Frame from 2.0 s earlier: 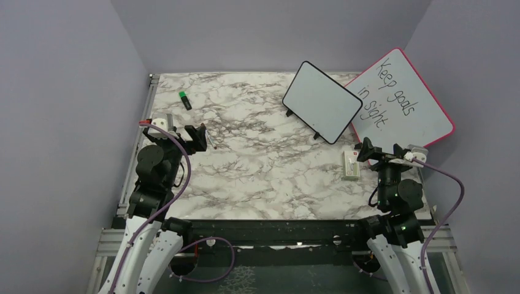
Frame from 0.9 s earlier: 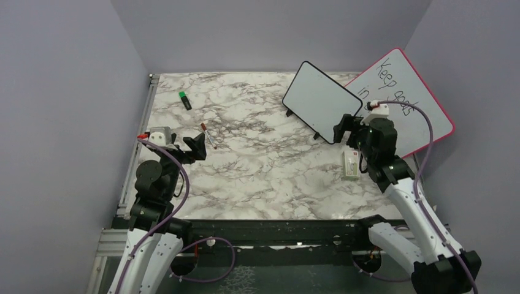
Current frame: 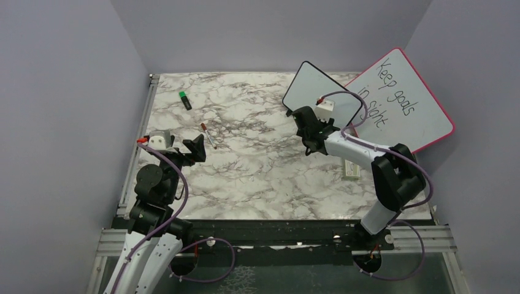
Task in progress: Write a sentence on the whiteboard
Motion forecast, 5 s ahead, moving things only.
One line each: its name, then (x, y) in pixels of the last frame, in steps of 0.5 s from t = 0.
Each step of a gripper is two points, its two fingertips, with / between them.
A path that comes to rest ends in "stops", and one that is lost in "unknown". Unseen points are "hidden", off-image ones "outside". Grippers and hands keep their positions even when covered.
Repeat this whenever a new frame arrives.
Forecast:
black-framed whiteboard: (322, 102) (322, 102) (322, 102) (318, 106) (306, 119) (290, 132) (284, 138) stops
robot's left gripper: (174, 135)/(201, 134) (175, 135)/(202, 135) (175, 135)/(202, 135) (175, 135)/(202, 135) (175, 136)/(202, 135) (176, 136)/(203, 136) (176, 137)/(203, 136) (177, 137)/(204, 136) (184, 137)/(210, 137) (183, 137)/(207, 131) (187, 134)/(209, 127)
robot's right gripper: (306, 129)/(321, 134) (310, 134)/(318, 138) (315, 135)/(318, 136) (317, 139)/(318, 139) (313, 153)/(313, 153) (305, 163)/(306, 163) (301, 166)/(303, 166) (303, 166)/(311, 164) (303, 157)/(323, 156) (319, 145)/(343, 148) (321, 147)/(344, 150)

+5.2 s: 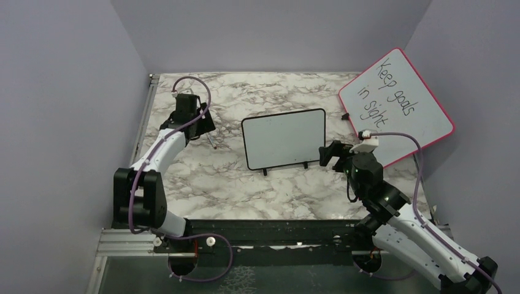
white marker pen: (209, 136) (209, 136) (207, 139) (205, 141) (215, 142) (228, 144) (242, 142) (252, 137) stops
robot's left gripper: (191, 131)/(210, 125) (199, 131)/(212, 127) (204, 132)/(208, 131) (204, 134)/(204, 134) (206, 131)/(206, 131) (223, 131)/(223, 131) (240, 138)/(240, 138) (248, 131)/(248, 131) (248, 130)/(248, 130) (249, 130)/(249, 130) (245, 136)/(247, 132)
robot's right gripper: (322, 147)/(345, 150) (322, 147)/(345, 150) (321, 148)/(344, 151) (317, 150)/(340, 151) (310, 147)/(332, 146) (293, 145)/(311, 137) (272, 143)/(286, 135) (259, 142)/(269, 137) (257, 140)/(262, 137) stops

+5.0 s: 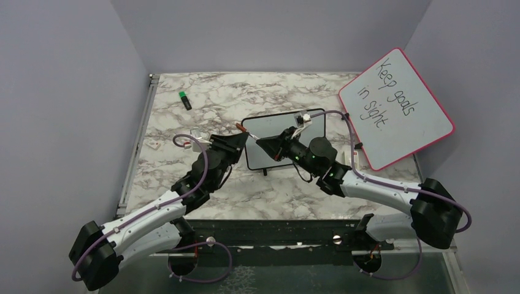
white marker pen: (254, 136) (261, 139) (269, 148) (277, 156) (276, 163) (273, 168) stops
red marker cap: (241, 128) (248, 132) (256, 144) (262, 154) hidden hidden hidden hidden (257, 174) stops
robot's left gripper: (246, 136)/(247, 132) (227, 142)/(239, 137) (231, 139)/(247, 150) (249, 149)/(257, 167) (259, 161)/(262, 174) (263, 170)/(263, 173) stops
robot's right gripper: (258, 139)/(260, 139) (265, 143)/(266, 142) (279, 148)/(280, 147) (281, 157)/(281, 156) (278, 164)/(279, 162) (277, 169)/(277, 167) (276, 175)/(277, 169) (274, 177)/(276, 162) (271, 174)/(274, 163) stops

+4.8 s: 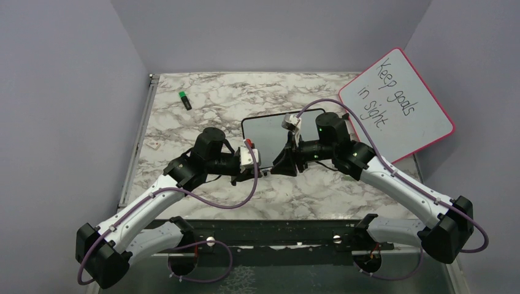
white marker pen: (273, 169) (274, 167) (274, 167) (281, 167) (289, 161) (298, 152) (303, 147) stops
red marker cap: (258, 173) (259, 171) (259, 171) hidden hidden hidden hidden hidden hidden (219, 147) (219, 147)
robot's left gripper: (262, 173)/(263, 174) (263, 172)/(263, 173) (263, 172)/(263, 174) (259, 167)/(259, 169) (247, 152)/(248, 153) (226, 136)/(227, 136) (218, 139)/(220, 139) (218, 143)/(220, 143) (213, 146)/(219, 144) (200, 132)/(221, 125) (209, 122)/(232, 121)
robot's right gripper: (271, 172)/(272, 164) (271, 170)/(271, 166) (271, 169)/(271, 167) (281, 167)/(281, 165) (291, 161)/(292, 159) (299, 152)/(301, 150) (306, 148)/(307, 146) stops

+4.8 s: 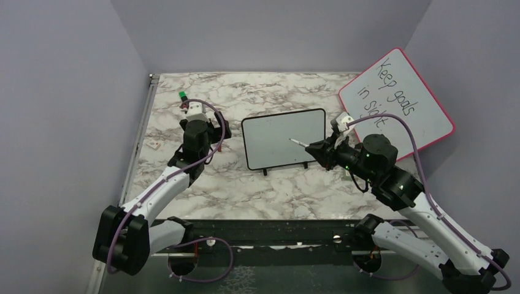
white marker pen: (305, 145) (302, 145) (301, 145) (301, 145) (298, 145) (290, 145) (282, 145) (273, 145) (265, 145) (261, 146) (257, 146)
robot's left gripper: (204, 126)/(226, 121) (222, 113)/(243, 117) (239, 112)/(253, 122) (251, 113)/(256, 120) (255, 122)/(255, 122) (252, 127)/(252, 127) stops
robot's right gripper: (306, 147)/(308, 145) (304, 146)/(305, 145) (302, 146)/(304, 145) (302, 146)/(304, 144) (300, 146)/(301, 145) (292, 146)/(294, 144) (282, 143)/(284, 141) (266, 150)/(267, 147) (262, 146)/(264, 144) (259, 146)/(261, 144) (257, 145)/(259, 143)

